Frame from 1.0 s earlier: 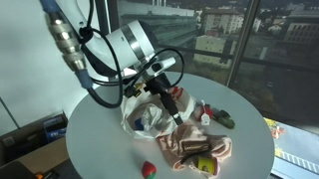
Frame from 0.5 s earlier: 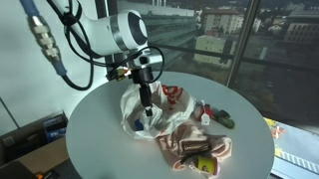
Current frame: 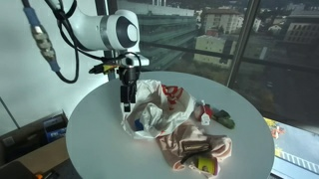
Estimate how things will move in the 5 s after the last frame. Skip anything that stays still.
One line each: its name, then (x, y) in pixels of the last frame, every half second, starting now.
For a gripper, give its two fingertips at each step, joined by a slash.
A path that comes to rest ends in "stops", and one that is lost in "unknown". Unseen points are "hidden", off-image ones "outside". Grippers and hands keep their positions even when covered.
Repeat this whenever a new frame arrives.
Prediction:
gripper: (129, 112)/(134, 104) (124, 117)/(133, 109) (125, 125)/(137, 118) (130, 129)/(143, 120) (132, 131)/(146, 122) (137, 132)/(146, 126) (143, 127)/(148, 122) (148, 124)/(153, 113) (146, 127)/(150, 115) (143, 132)/(148, 120) (145, 133)/(148, 123)

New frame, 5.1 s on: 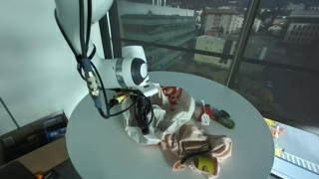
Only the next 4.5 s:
blue sponge: (147, 127) (147, 122) (147, 109) (152, 92) (155, 78) (162, 59) (173, 87) (184, 116) (188, 132) (168, 154)
white plastic bag with red print: (158, 114) (158, 113) (156, 107) (157, 100) (158, 100) stops
gripper: (145, 132)/(148, 125) (145, 128)/(146, 123) (144, 113)/(145, 112) (145, 98)/(145, 97) (143, 80)/(143, 79) (148, 60)/(149, 58) (157, 82)/(158, 81) (169, 115)/(170, 113) (173, 121)/(178, 112) (144, 108)/(156, 97)

